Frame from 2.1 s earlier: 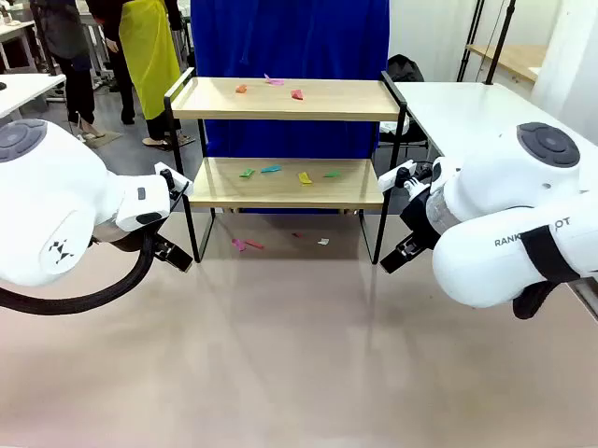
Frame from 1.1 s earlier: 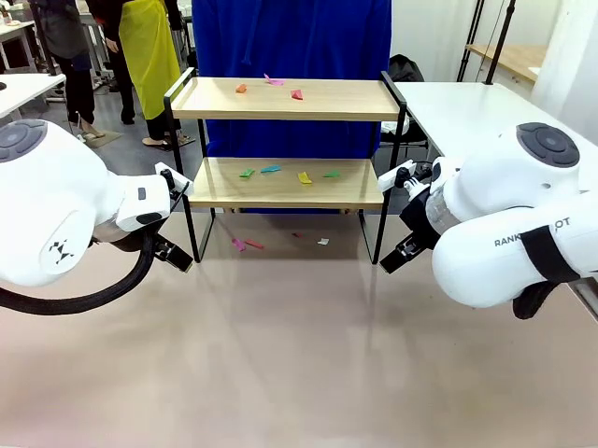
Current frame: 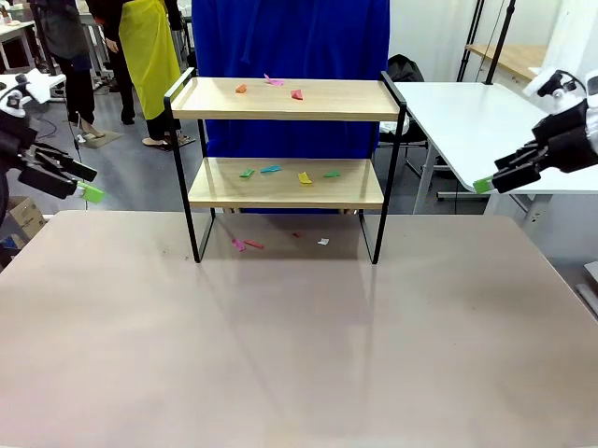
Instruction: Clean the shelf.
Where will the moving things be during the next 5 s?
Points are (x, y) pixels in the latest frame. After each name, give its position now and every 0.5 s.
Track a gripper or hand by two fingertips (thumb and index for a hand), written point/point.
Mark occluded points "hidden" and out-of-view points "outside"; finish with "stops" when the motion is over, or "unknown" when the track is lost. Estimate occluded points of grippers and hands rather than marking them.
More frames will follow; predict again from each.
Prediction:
robot's left gripper: (100, 198)/(96, 177) (97, 201)/(96, 179) (87, 202)/(87, 182) (81, 189)/(89, 171) (77, 189)/(91, 170) (69, 191)/(85, 170) (55, 177)/(75, 155) (47, 175)/(67, 152) stops
robot's right gripper: (496, 168)/(476, 186) (488, 172)/(474, 190) (499, 166)/(485, 182) (494, 160)/(487, 177) (501, 164)/(497, 183) (505, 160)/(504, 179) (509, 147)/(508, 166) stops

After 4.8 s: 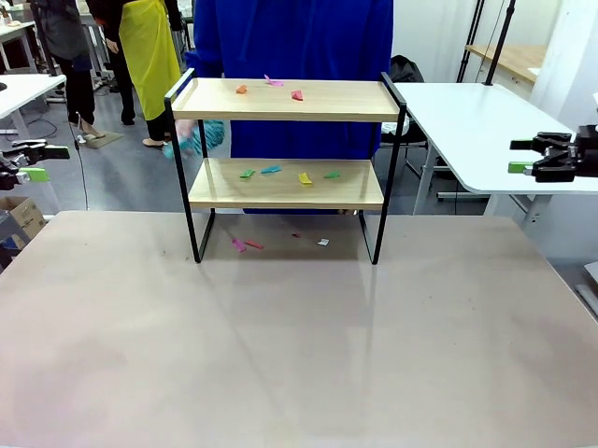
teal microfiber duster: (194, 137) (164, 121) (155, 116) (152, 115) (148, 113) stops
human hand: (184, 135)/(179, 141) (148, 119)/(141, 128) (140, 115)/(130, 124) (139, 117)/(129, 126) (133, 119)/(124, 129) stops
robot's left gripper: (48, 176)/(68, 153) (48, 176)/(68, 153) (48, 176)/(68, 153) (48, 176)/(68, 153) (27, 136)/(45, 116) (20, 65)/(12, 58) (87, 102)/(53, 95) (81, 103)/(48, 96) (119, 107)/(79, 96) (142, 132)/(100, 121) (140, 145)/(108, 137)

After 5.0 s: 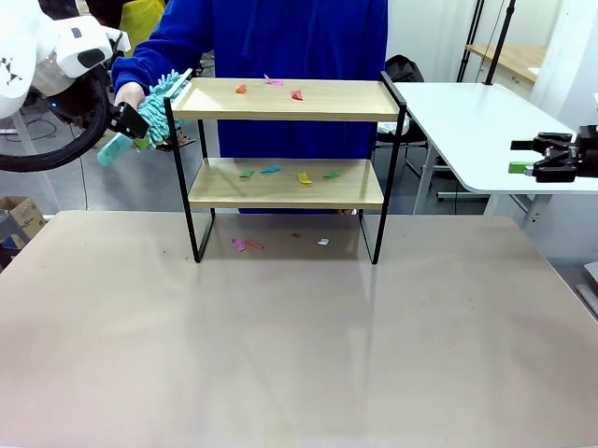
teal microfiber duster: (146, 115) (145, 115) (143, 116) (139, 115) (131, 115) (123, 115) (114, 127) (97, 182) (93, 239) (113, 263) (113, 265)
human hand: (131, 122)/(121, 132) (131, 122)/(121, 132) (129, 123)/(120, 132) (127, 121)/(118, 131) outside outside outside outside outside outside (292, 123)/(284, 133)
robot's left gripper: (140, 145)/(108, 137) (130, 151)/(120, 148) (124, 148)/(118, 147) (122, 148)/(116, 147) (123, 149)/(117, 148) (124, 149)/(118, 149) (65, 142)/(59, 140) outside outside (4, 225)/(10, 219) outside/(1, 217)

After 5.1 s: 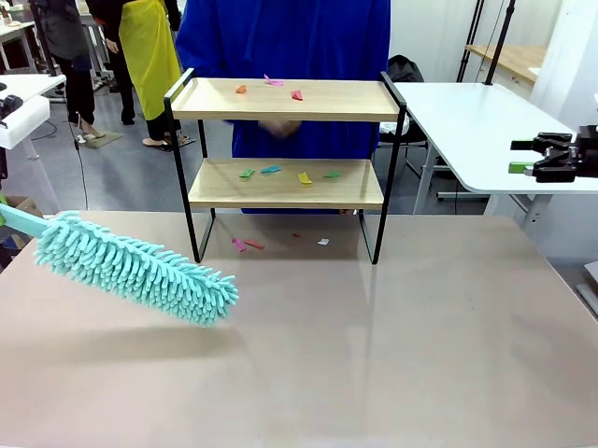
teal microfiber duster: (112, 265) (112, 265) (112, 265) (117, 249) (144, 167) (171, 86) (209, 35) (265, 30) (321, 24) (341, 39) (352, 59)
human hand: (292, 123)/(284, 133) (303, 109)/(295, 116) (314, 94)/(306, 100) (323, 82)/(315, 87) outside outside outside outside outside outside outside
robot's left gripper: outside/(1, 217) outside/(2, 217) outside/(2, 217) outside/(2, 217) outside/(4, 197) (6, 107)/(12, 104) (125, 47)/(121, 47) (118, 41)/(114, 42) (270, 31)/(260, 32) (355, 49)/(344, 49) (377, 56)/(367, 57)

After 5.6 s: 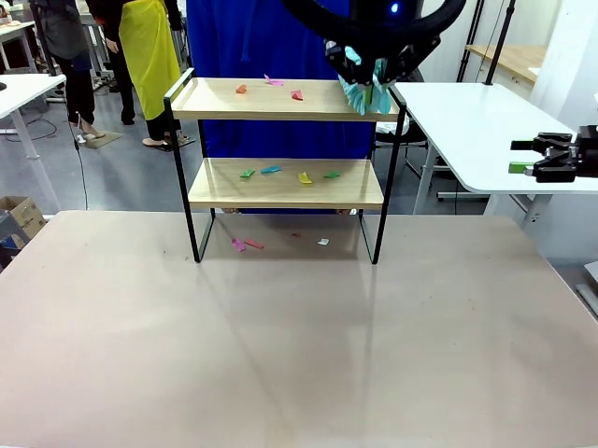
teal microfiber duster: (366, 82) (362, 87) (345, 91) (275, 92) (208, 87) (199, 57) (190, 27) (191, 7) (233, 27) (254, 140) (228, 253)
orange paper scrap: (241, 89) (241, 89) (241, 89) (241, 89) hidden hidden hidden (142, 227) stops
pink paper scrap: (274, 81) (274, 81) (274, 81) hidden hidden hidden hidden (132, 224) stops
red paper scrap: (297, 94) (297, 94) (297, 94) hidden hidden hidden hidden (178, 241) stops
robot's left gripper: (379, 95)/(371, 96) (380, 107)/(372, 108) (359, 110)/(351, 111) (284, 109)/(276, 110) (190, 107)/(181, 105) (182, 62)/(173, 58) (187, 66)/(179, 62) outside (158, 41)/(153, 38) (147, 143)/(147, 137) (119, 244)/(123, 237)

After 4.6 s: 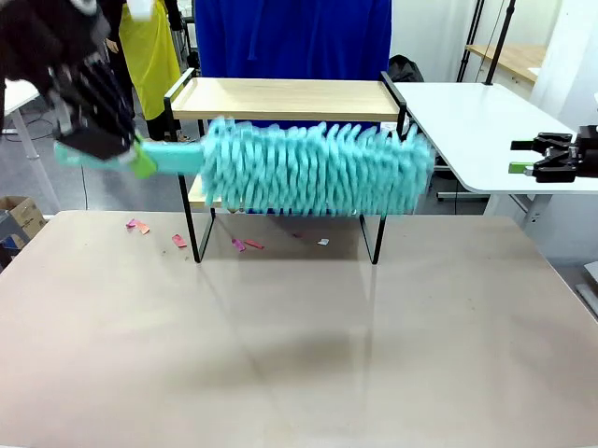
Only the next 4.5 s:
teal microfiber duster: (257, 167) (220, 274) (211, 299) (209, 302) (209, 302) (209, 302) (209, 302) (209, 302) (214, 296) (276, 267)
robot's left gripper: (148, 166)/(149, 159) (113, 259)/(116, 252) (117, 278)/(120, 271) (112, 277)/(116, 271) (112, 277)/(116, 271) (112, 277)/(116, 271) (112, 277)/(116, 271) (112, 277)/(116, 271) (117, 276)/(120, 269) (217, 265)/(214, 260)

